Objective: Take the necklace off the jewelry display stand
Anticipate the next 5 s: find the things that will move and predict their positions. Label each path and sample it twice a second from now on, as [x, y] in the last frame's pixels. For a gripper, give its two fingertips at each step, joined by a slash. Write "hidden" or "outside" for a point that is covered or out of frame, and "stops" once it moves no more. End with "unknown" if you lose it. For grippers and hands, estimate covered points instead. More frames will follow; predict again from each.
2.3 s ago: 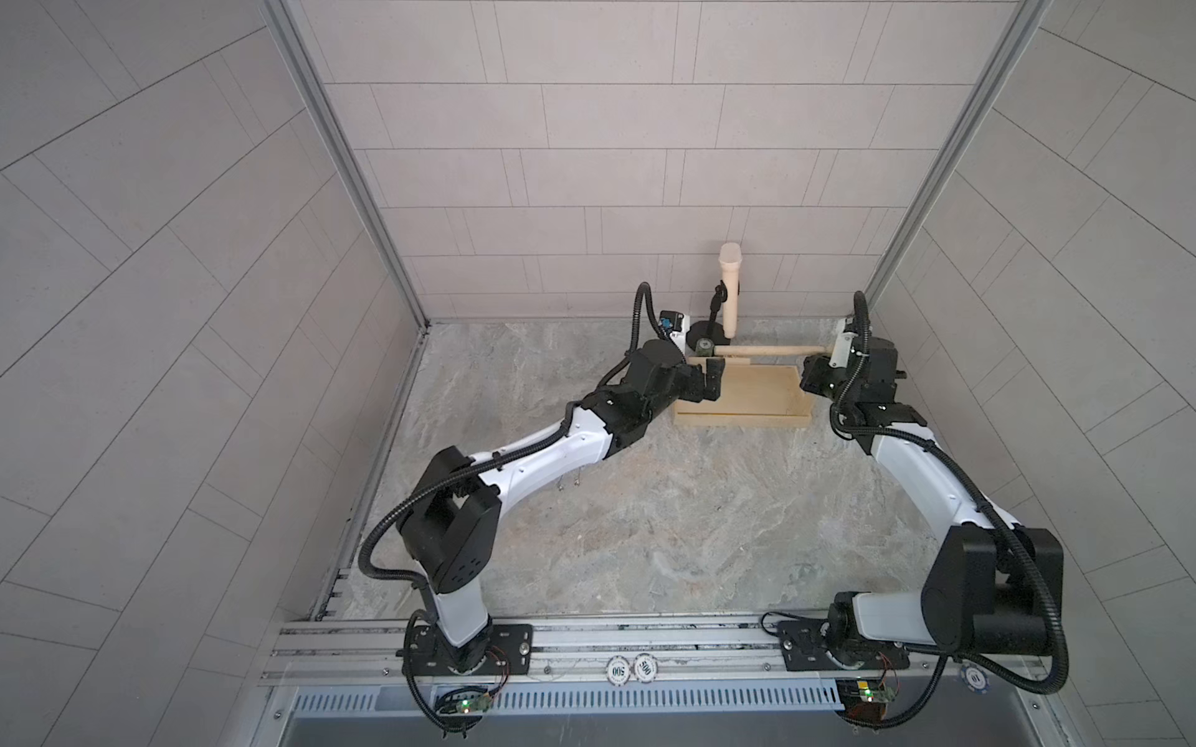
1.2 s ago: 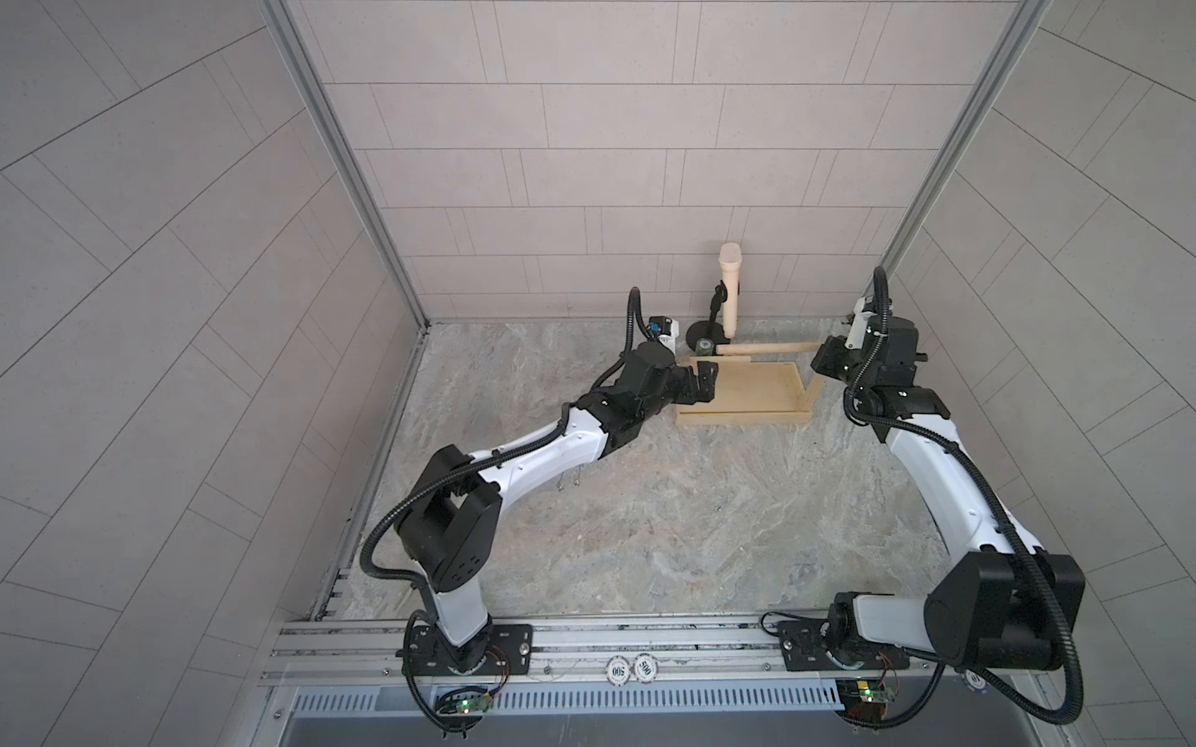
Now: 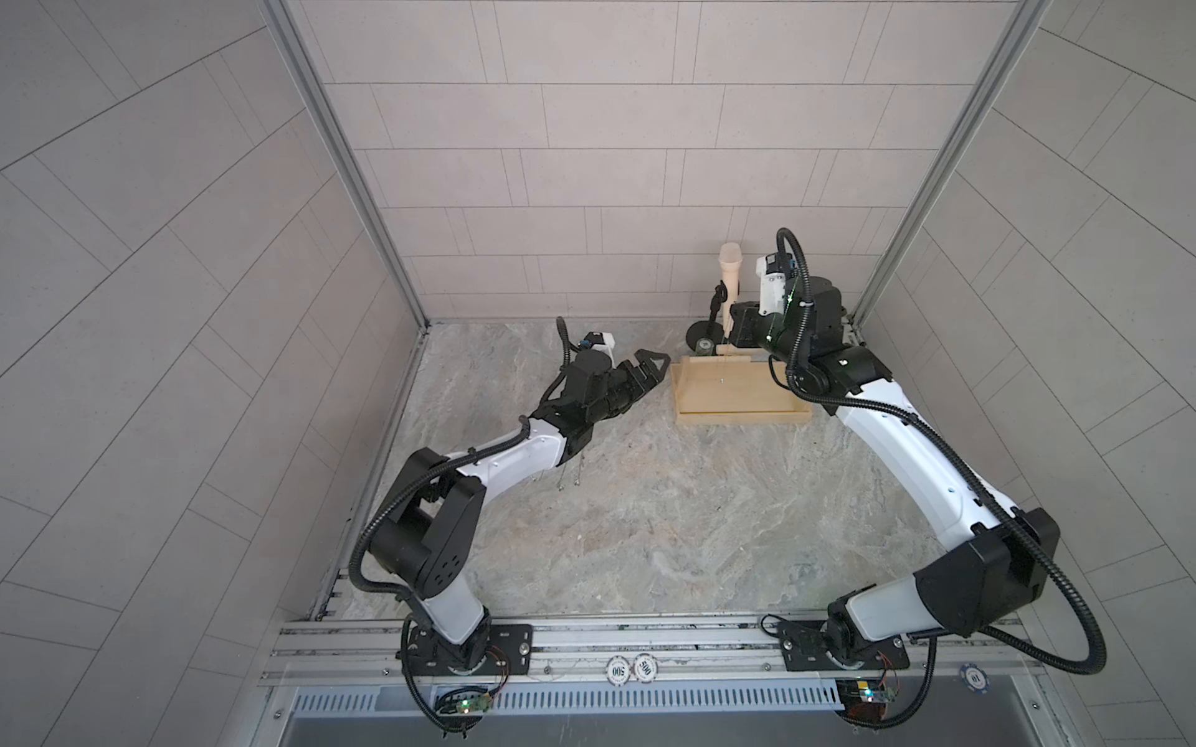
thin chain necklace: [729, 362] [691, 363] [653, 364] [632, 363] [624, 364] stops
left gripper: [667, 355]/[660, 379] [641, 360]/[639, 391] [614, 366]/[618, 402] [604, 367]/[612, 402] [606, 369]/[617, 395] [615, 374]/[624, 396] stops
right gripper: [731, 331]/[729, 336] [691, 323]/[690, 328] [651, 315]/[651, 321] [630, 314]/[630, 319] [622, 319]/[622, 324] [620, 329]/[620, 332] stops

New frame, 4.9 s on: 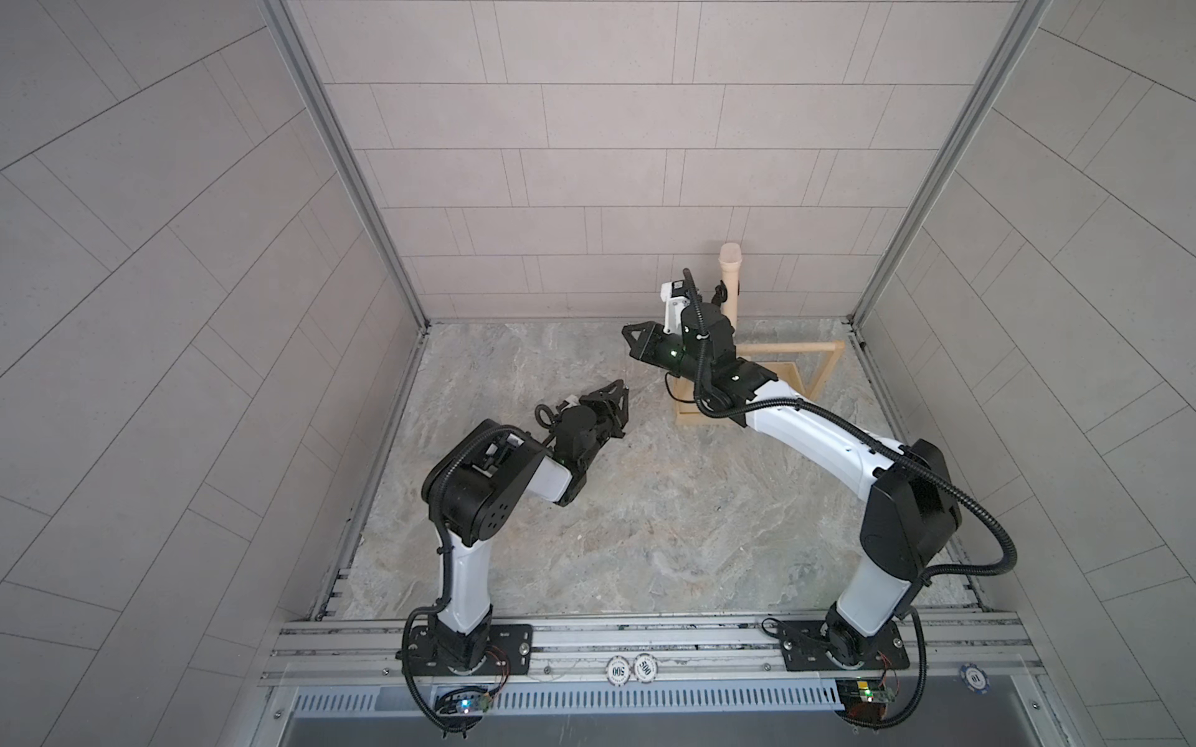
thin chain necklace: [622, 368] [622, 368] [623, 368] [625, 368] [626, 371] [625, 378] [618, 401] [617, 416] [618, 432] [620, 444] [620, 449]
left gripper: [620, 379]/[626, 388] [620, 381]/[626, 388] [620, 381]/[626, 388] [621, 379]/[625, 385] [622, 382]/[625, 386] [617, 388]/[621, 394] [612, 407]/[613, 413] [610, 436]/[608, 442] [609, 465]/[606, 469] [612, 480]/[608, 484] [611, 487]/[607, 491]
right gripper: [622, 329]/[622, 332] [620, 329]/[620, 332] [621, 328]/[621, 332] [623, 327]/[623, 331] [625, 330]/[625, 334] [625, 340]/[625, 344] [621, 371]/[621, 375] [622, 385]/[622, 388] [628, 410]/[628, 414] [633, 427]/[633, 431] [635, 432]/[635, 436]

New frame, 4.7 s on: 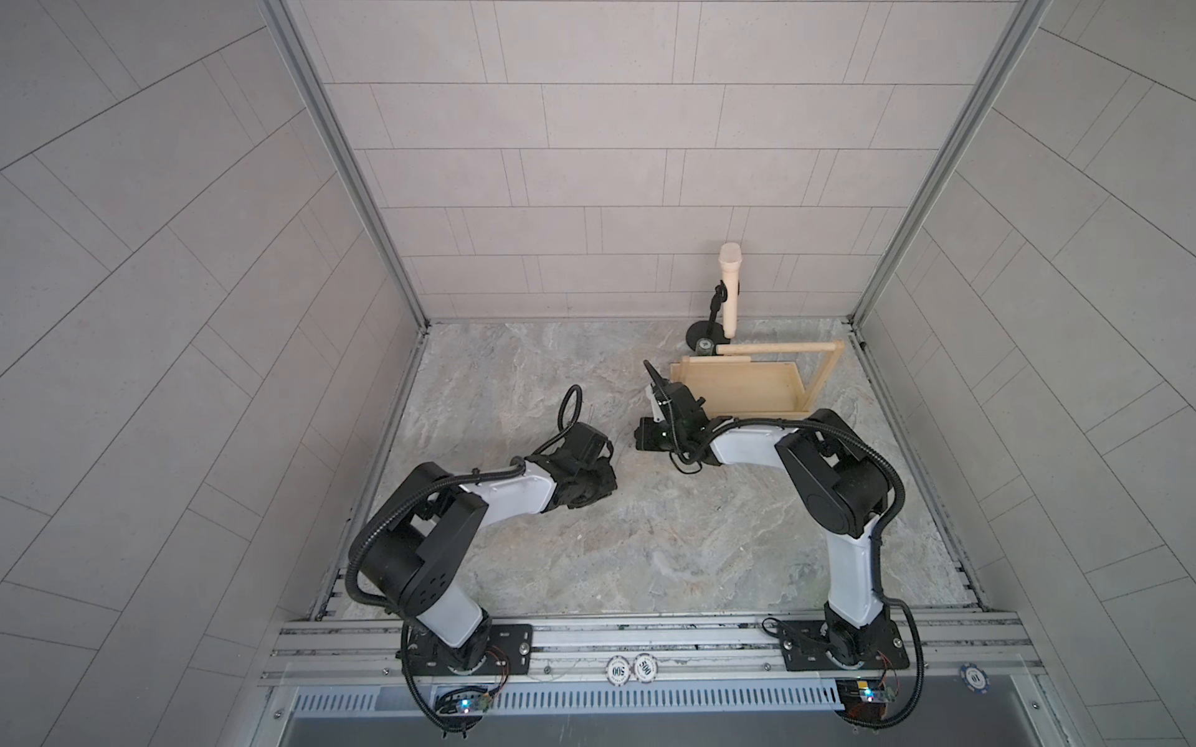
left gripper: [613, 486]/[609, 489] [609, 489]/[606, 493] [610, 487]/[607, 491] [620, 476]/[618, 483] [635, 465]/[631, 477] [628, 466]/[623, 479] [621, 468]/[615, 482] [616, 471]/[610, 486] stops
right gripper: [635, 433]/[635, 437] [634, 431]/[634, 435] [631, 430]/[631, 433] [627, 429]/[627, 432] [624, 427]/[624, 432] [622, 432]/[624, 438] [620, 431]/[622, 437] [618, 429]/[620, 435] [615, 422]/[618, 428] [612, 413]/[616, 421] [607, 401]/[615, 417]

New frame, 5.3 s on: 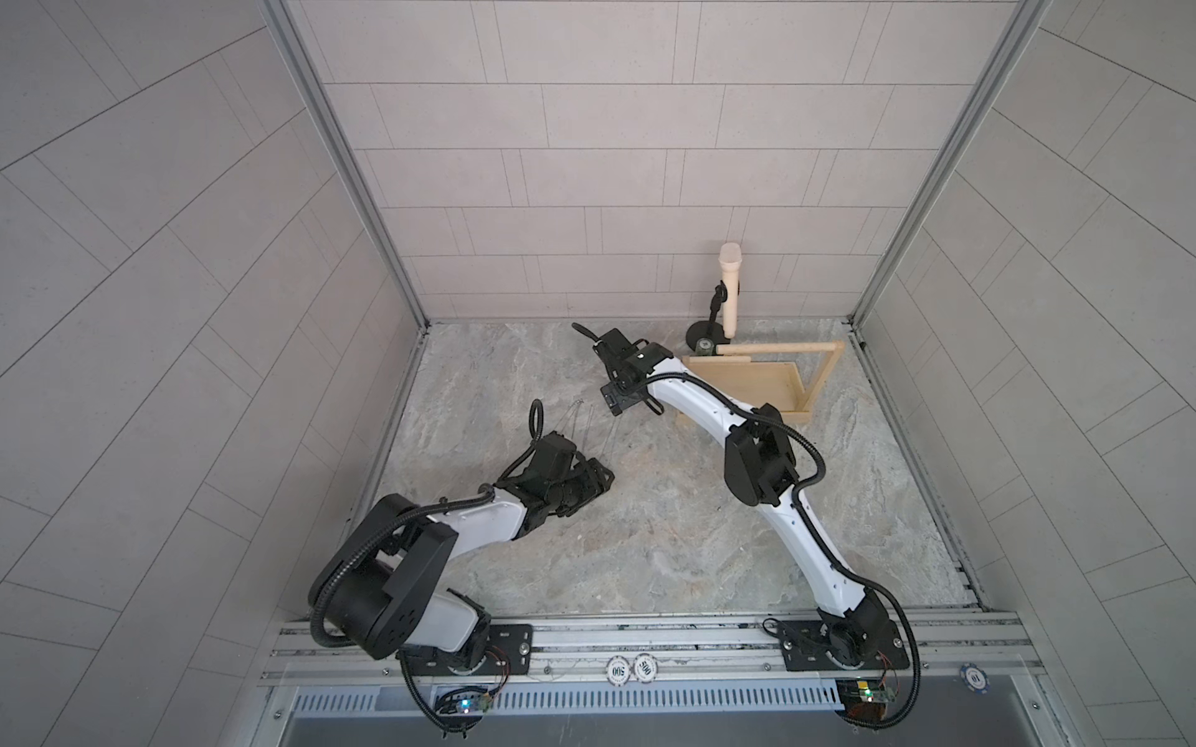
left gripper: [613, 472]/[605, 489] [588, 422]/[589, 444] [497, 364]/[516, 392] [419, 443]/[449, 451] [430, 445]/[475, 444] [445, 443]/[510, 428] [447, 437]/[512, 422] stops
right gripper: [604, 392]/[615, 415] [646, 363]/[653, 389] [774, 325]/[766, 359] [788, 415]/[864, 431] [782, 434]/[857, 449] [775, 427]/[849, 437] stops

